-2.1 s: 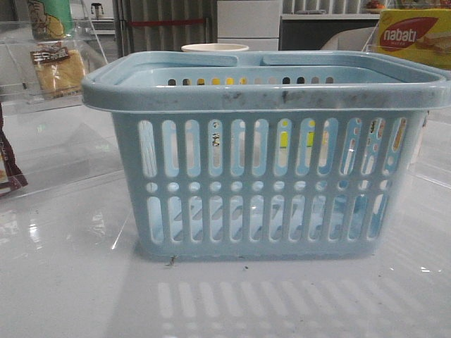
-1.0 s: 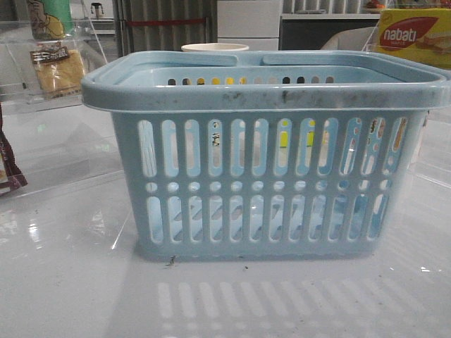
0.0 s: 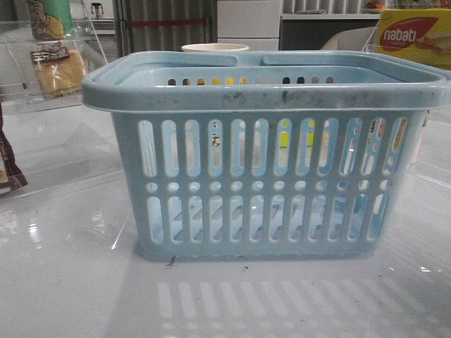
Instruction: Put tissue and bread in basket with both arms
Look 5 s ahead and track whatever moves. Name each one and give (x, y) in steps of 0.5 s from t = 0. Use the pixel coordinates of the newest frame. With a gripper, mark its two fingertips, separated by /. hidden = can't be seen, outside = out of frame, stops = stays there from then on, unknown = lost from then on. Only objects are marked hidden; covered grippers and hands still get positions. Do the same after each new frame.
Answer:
black tissue pack: hidden hidden hidden hidden hidden hidden (302, 8) (293, 77) (327, 215) (326, 221) (326, 221)
right gripper: outside outside outside outside outside outside outside (284, 36)/(318, 41) (298, 9)/(350, 10) (428, 14)/(444, 10) outside

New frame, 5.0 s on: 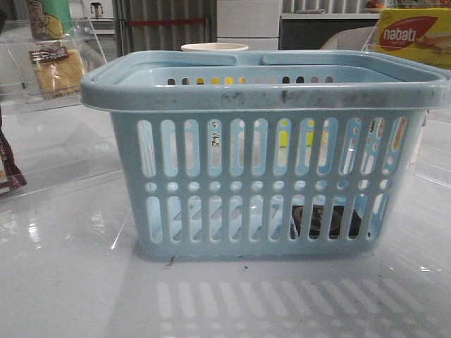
bread in clear wrapper: (60, 70) (60, 70) (61, 69) (62, 69) (118, 48) (174, 27) (205, 62) (219, 137) (228, 189) stops
left gripper: outside (30, 39)/(0, 44) (43, 54)/(15, 57) (57, 70)/(31, 70) outside outside outside outside outside outside outside

